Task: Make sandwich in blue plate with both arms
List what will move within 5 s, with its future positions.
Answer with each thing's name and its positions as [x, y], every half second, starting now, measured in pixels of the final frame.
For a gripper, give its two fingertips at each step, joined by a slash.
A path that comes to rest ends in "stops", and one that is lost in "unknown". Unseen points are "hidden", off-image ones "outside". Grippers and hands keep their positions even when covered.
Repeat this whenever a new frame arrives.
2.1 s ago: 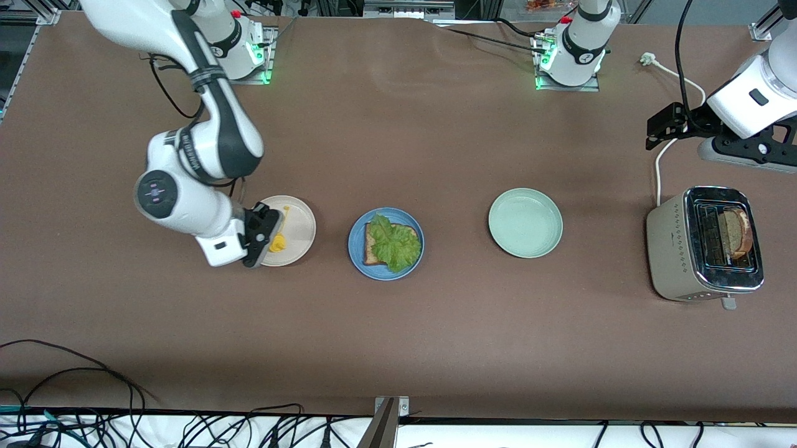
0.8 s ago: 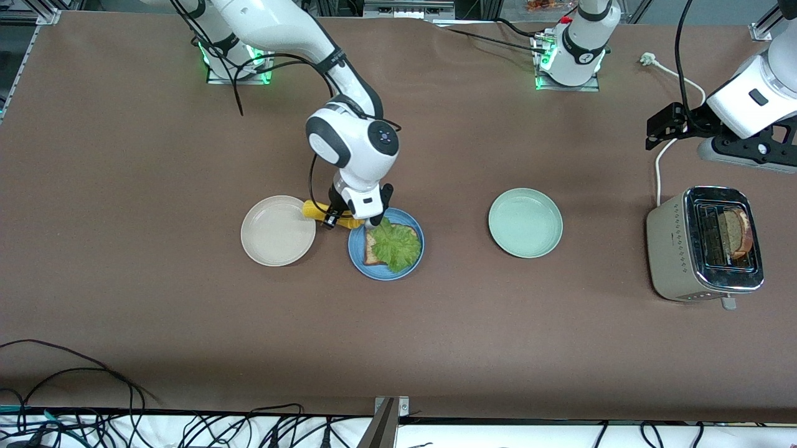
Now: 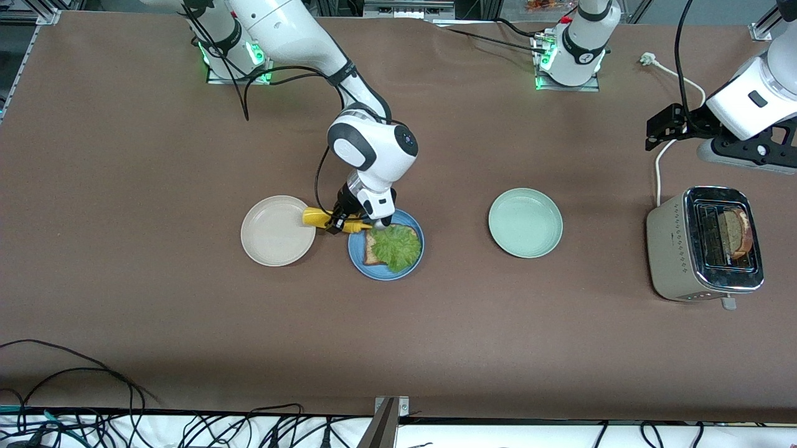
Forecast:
yellow mustard bottle: [327, 220] [326, 225] [295, 233] [262, 233] [214, 230] [184, 227] [187, 229] [197, 231] [206, 233] stops
robot's left gripper: [649, 146]/[700, 154] [648, 149]/[698, 158] [646, 154]/[695, 163] [652, 175]/[700, 181] [677, 201]/[724, 208] [698, 216]/[745, 225] [714, 229]/[758, 239] [728, 234]/[771, 246] [728, 234]/[769, 246] [732, 238]/[752, 244] [742, 240]/[746, 242]
robot's right gripper: [326, 228]/[327, 226] [325, 234]/[326, 231] [295, 241]/[297, 238] [254, 238]/[256, 234] [208, 238]/[209, 234] [185, 231]/[186, 227] [200, 234]/[200, 230] [210, 236]/[209, 232] [219, 237]/[219, 234] [220, 238]/[220, 233] [218, 245]/[217, 227]

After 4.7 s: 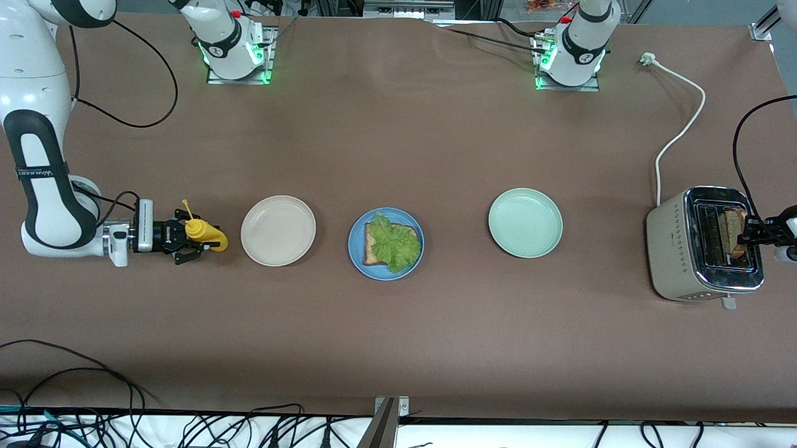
toasted bread slice: [732, 234] [738, 237] [759, 242] [769, 227] [720, 206] [633, 198] [553, 199] [475, 200] [417, 202] [385, 204] [374, 208]
robot's left gripper: [739, 240]/[746, 242] [747, 243]/[752, 245] [777, 248]/[781, 249] [788, 223]/[792, 224] [738, 202]/[742, 204] [645, 197]/[649, 198] [546, 191]/[549, 193] [477, 200]/[480, 202] [417, 206]/[419, 207] [386, 209]/[389, 210] [380, 215]/[383, 215]
robot's right gripper: [219, 243]/[219, 229] [215, 249]/[214, 224] [198, 258]/[199, 226] [161, 257]/[162, 225] [128, 253]/[130, 217] [107, 249]/[114, 210] [101, 241]/[116, 199] [101, 224]/[134, 190] [100, 218]/[142, 197] [94, 203]/[140, 195] [68, 182]/[116, 178]

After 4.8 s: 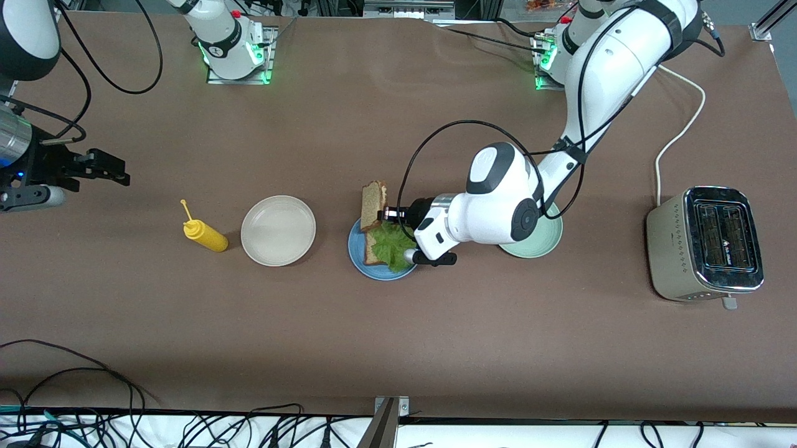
toasted bread slice: [372, 205] [376, 212] [380, 218] [384, 223] [389, 223] stops
robot's left gripper: [379, 213]/[382, 214] [389, 225]/[391, 225] [390, 234]/[393, 235] [396, 241]/[399, 241] [396, 245]/[417, 251] [396, 247]/[425, 254] [406, 234]/[439, 244] [460, 207]/[498, 218] [525, 175]/[569, 184] [572, 164]/[618, 168] [617, 164]/[666, 168]
robot's right gripper: [79, 187]/[125, 182] [53, 178]/[103, 174] [39, 177]/[91, 174] [24, 177]/[81, 174] stops

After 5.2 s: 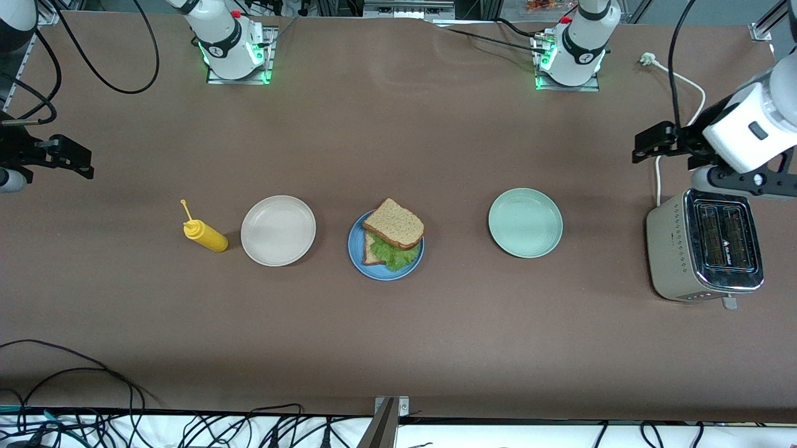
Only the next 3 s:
robot's left gripper: [637, 156]/[687, 163] [647, 146]/[697, 154] [655, 138]/[705, 150] [671, 144]/[721, 157] [673, 144]/[725, 154] [666, 140]/[719, 148] [666, 140]/[719, 148]
robot's right gripper: [32, 178]/[89, 174] [54, 175]/[104, 170] [56, 171]/[106, 166] [46, 166]/[96, 163] [42, 165]/[93, 163] [35, 159]/[87, 158] [33, 158]/[85, 157]

